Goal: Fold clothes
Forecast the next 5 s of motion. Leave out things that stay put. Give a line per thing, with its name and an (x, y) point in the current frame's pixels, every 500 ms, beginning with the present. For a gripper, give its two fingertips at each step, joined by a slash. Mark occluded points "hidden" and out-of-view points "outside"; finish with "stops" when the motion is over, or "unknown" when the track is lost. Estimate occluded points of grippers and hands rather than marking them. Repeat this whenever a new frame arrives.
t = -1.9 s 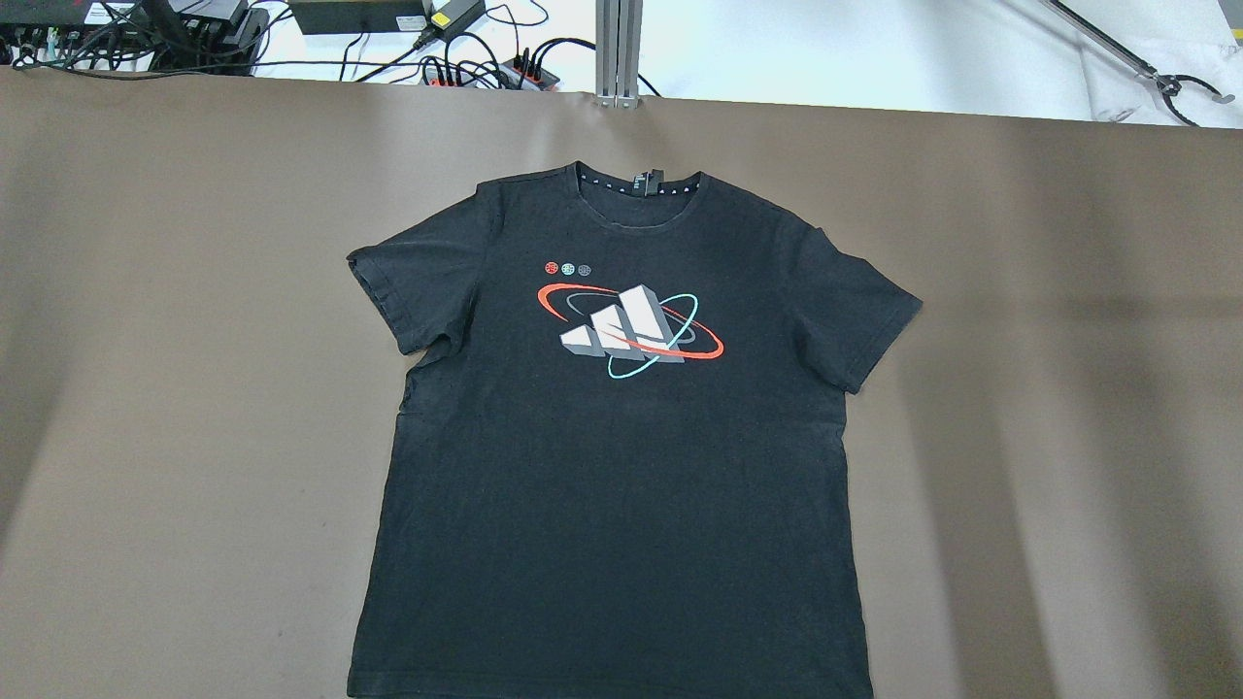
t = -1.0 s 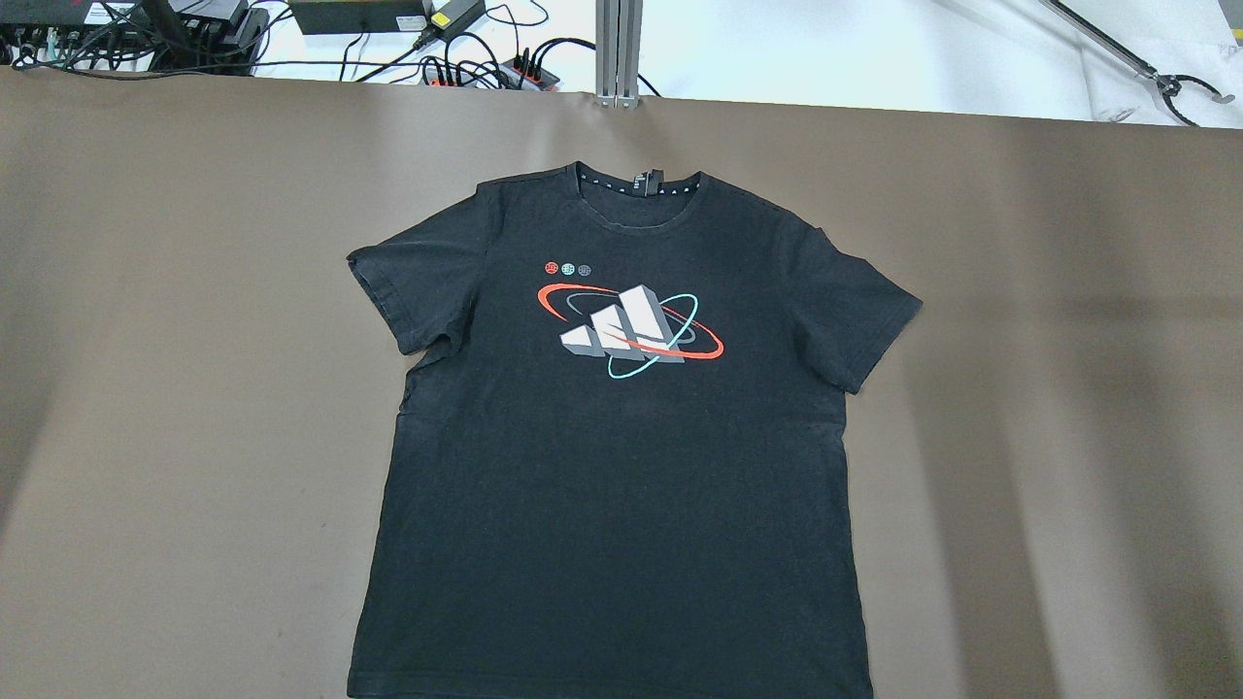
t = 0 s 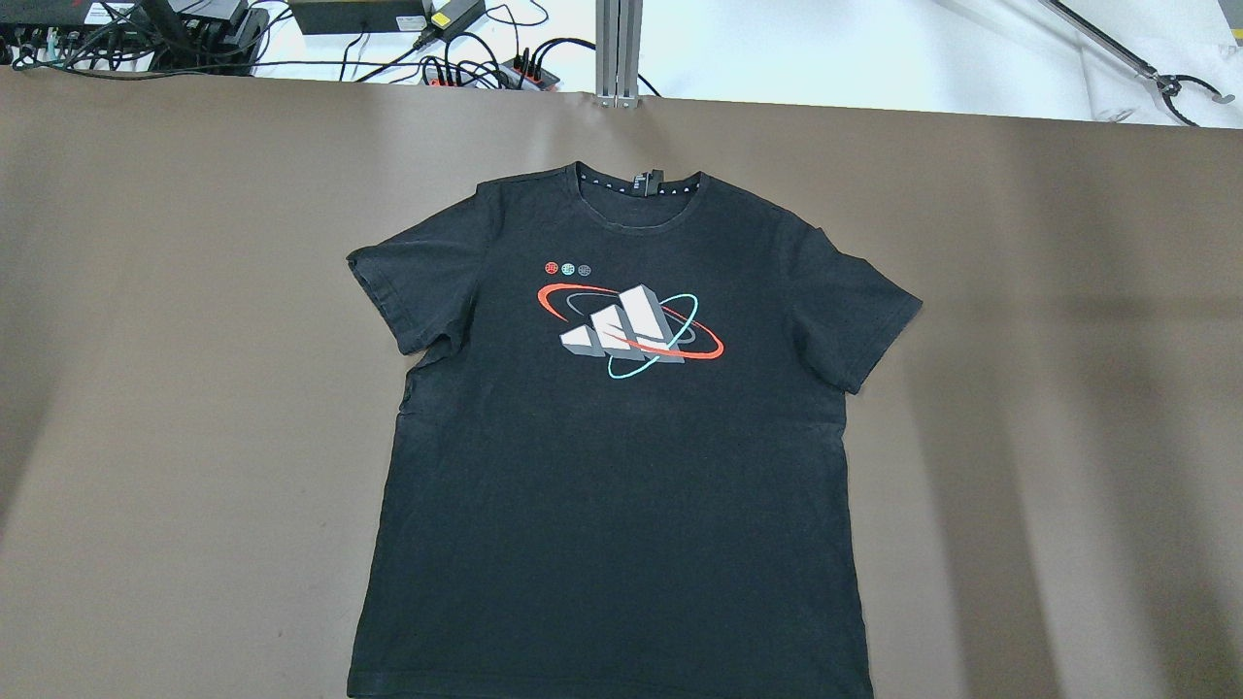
robot's right gripper: outside outside (1035, 261)/(1102, 249) (914, 273)/(967, 277) (915, 290)/(959, 298) (894, 302)/(930, 309) (893, 302)/(908, 306) (851, 267)/(852, 267) (762, 286)/(764, 286) (747, 286)/(749, 286) (730, 273)/(753, 279)

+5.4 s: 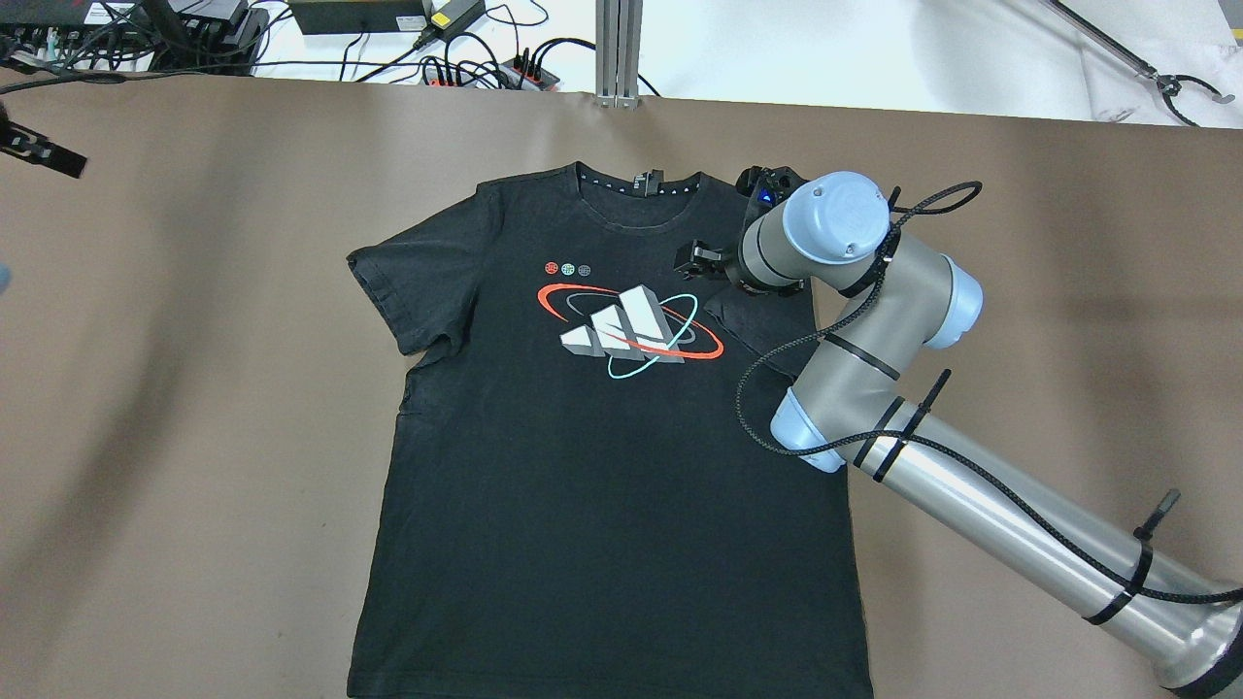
robot's left gripper: (15, 136)/(87, 167) (232, 169)/(280, 182) (324, 229)/(358, 235) (341, 256)/(364, 260) (357, 254)/(360, 255) (373, 233)/(374, 233) (461, 258)/(461, 258) (512, 252)/(512, 252) (527, 258)/(528, 258) (498, 315)/(540, 315) (411, 394)/(474, 388)
robot's right gripper: (689, 276)/(749, 291) (711, 294)/(772, 308) (729, 299)/(790, 313) (734, 298)/(795, 312) (740, 302)/(801, 316) (742, 302)/(803, 317) (750, 301)/(811, 314) (757, 302)/(818, 313) (760, 305)/(821, 316) (759, 309)/(819, 320) (792, 379)/(855, 399)

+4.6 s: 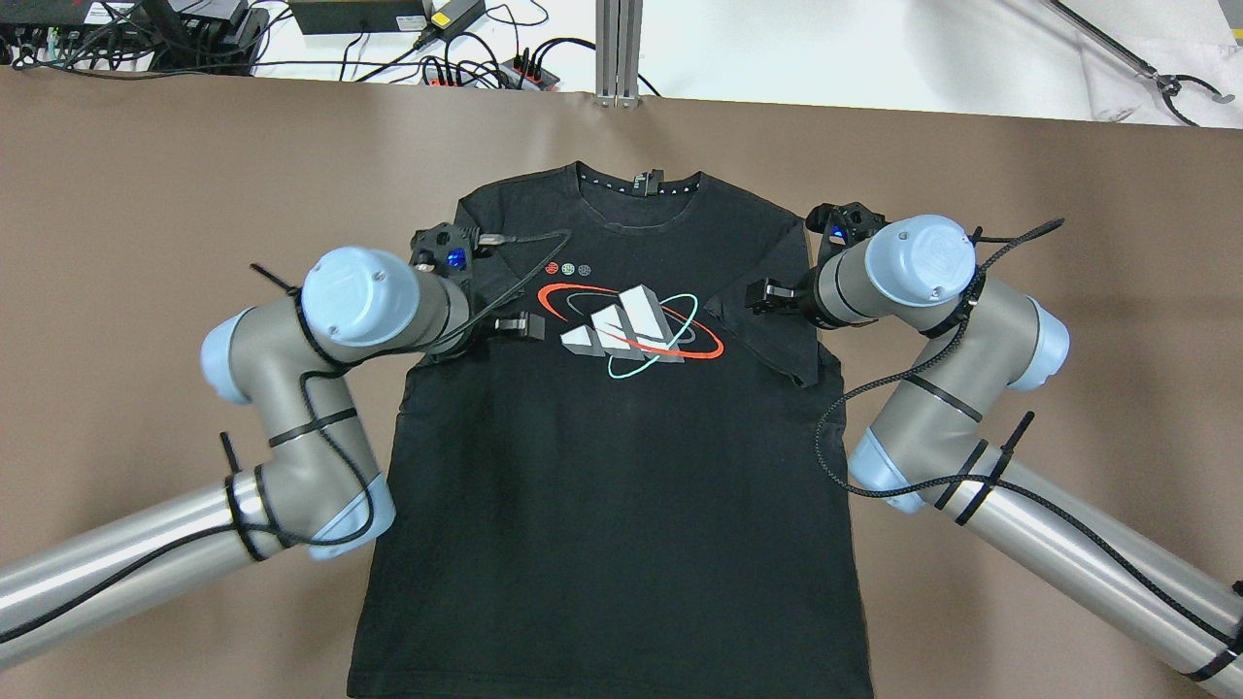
robot's left gripper: (483, 333)/(531, 333) (400, 399)/(464, 391) (365, 410)/(430, 401) (360, 409)/(425, 397) (359, 409)/(425, 395) (361, 425)/(425, 404) (338, 592)/(397, 571) (326, 692)/(363, 678) (338, 697)/(358, 691) outside/(367, 694) (354, 693)/(356, 692)
robot's right gripper: (758, 310)/(818, 321) (804, 404)/(867, 427) (832, 592)/(882, 623) outside outside outside outside stops

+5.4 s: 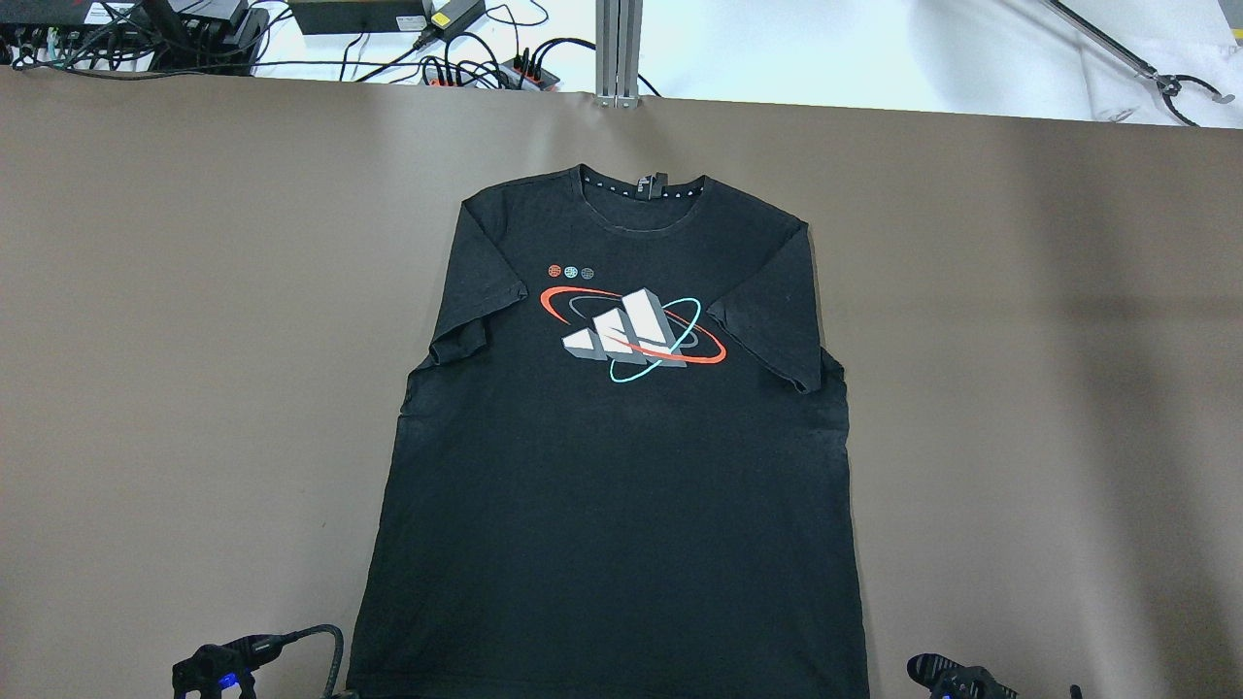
black printed T-shirt: (621, 450) (620, 451) (622, 409) (624, 349) (628, 327) (630, 319) (632, 309) stops
robot's left gripper: (356, 695)/(358, 695) (354, 691)/(356, 691) (391, 522)/(393, 521) (359, 368)/(360, 367) (364, 286)/(365, 286) (404, 244)/(406, 244) (432, 223)/(434, 222) (417, 206)/(441, 199) (396, 203)/(430, 194) (392, 199)/(431, 189) (386, 195)/(425, 185)
robot's right gripper: outside outside (858, 494)/(858, 495) (883, 362)/(884, 362) (890, 296)/(891, 296) (868, 254)/(868, 254) (857, 241)/(857, 241) (819, 206)/(836, 211) (816, 251)/(872, 274) (822, 390)/(883, 414) (818, 414)/(870, 432)

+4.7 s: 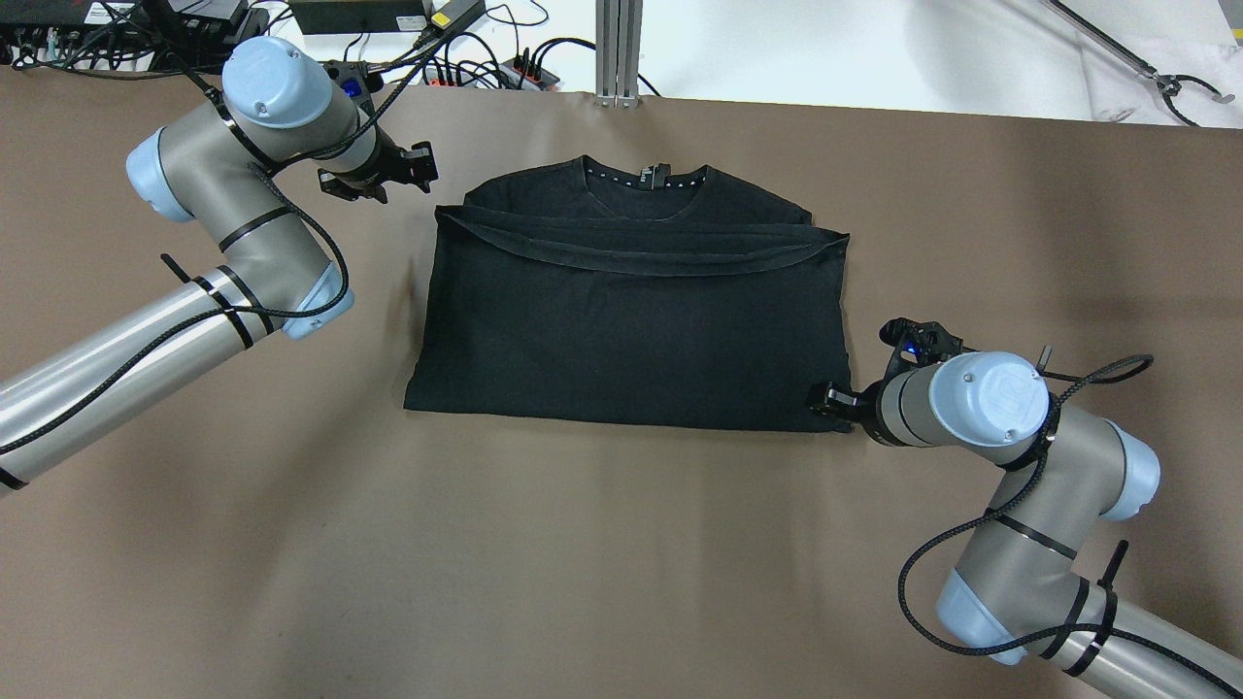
black printed T-shirt: (633, 303) (633, 303) (632, 311) (645, 376) (664, 496) (663, 502) (662, 507) (662, 507) (662, 506) (659, 499) (655, 492)
robot's left gripper: (389, 197)/(428, 187) (385, 195)/(424, 185) (386, 201)/(425, 191) (395, 206)/(433, 197) (405, 207)/(444, 196) (455, 251)/(495, 236) (445, 351)/(486, 336) (379, 433)/(422, 417) (391, 445)/(433, 430) (405, 454)/(443, 441) (432, 437)/(434, 436)
robot's right gripper: (820, 410)/(880, 433) (812, 409)/(859, 427) (821, 425)/(824, 426) (800, 544)/(802, 545) outside outside (735, 656)/(815, 679) (740, 635)/(819, 659) (741, 633)/(819, 657) (743, 626)/(822, 651) (745, 622)/(824, 648)

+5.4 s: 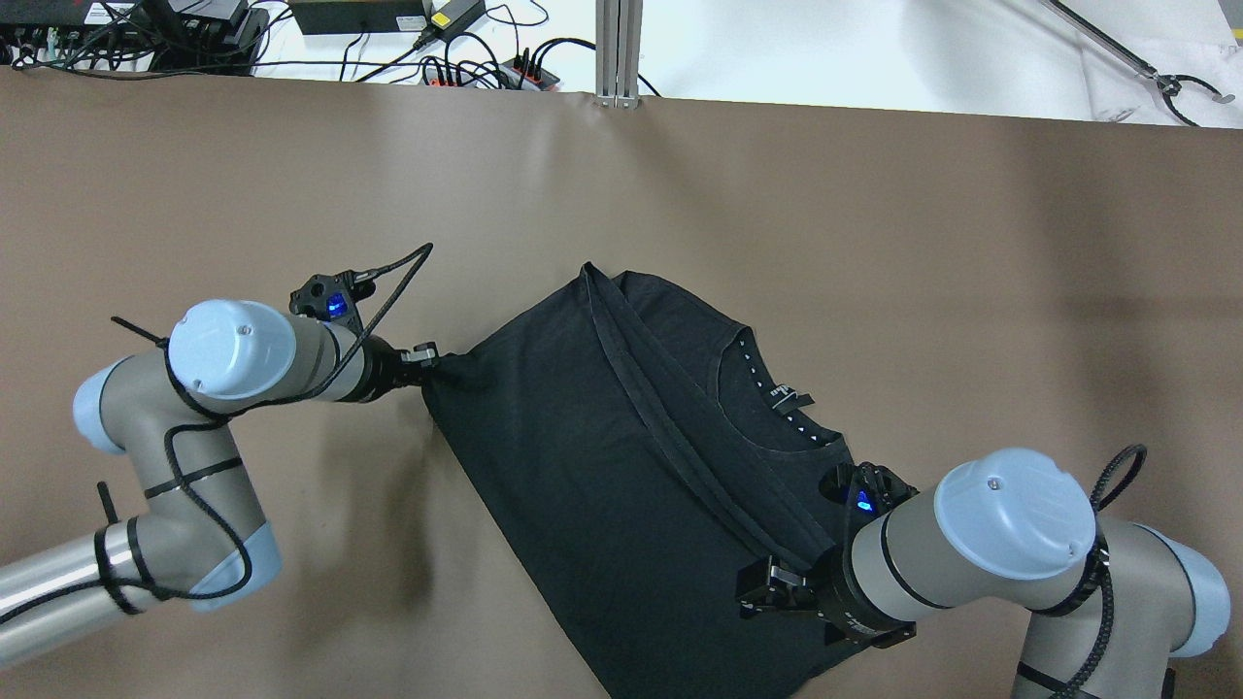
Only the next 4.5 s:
black printed T-shirt: (653, 485) (629, 440) (625, 417) (621, 395) stops
robot's left gripper: (427, 377)/(428, 377) (475, 240)/(476, 240) (537, 167)/(539, 166) (492, 160)/(536, 149) (442, 164)/(499, 151) (430, 169)/(487, 157) stops
robot's right gripper: (746, 613)/(824, 639) (750, 596)/(827, 623) (751, 566)/(827, 594) (698, 511)/(772, 537) (633, 501)/(705, 503) (655, 544)/(689, 531) (667, 574)/(701, 558) (675, 574)/(696, 564) (680, 572)/(691, 567) (690, 570)/(691, 569)

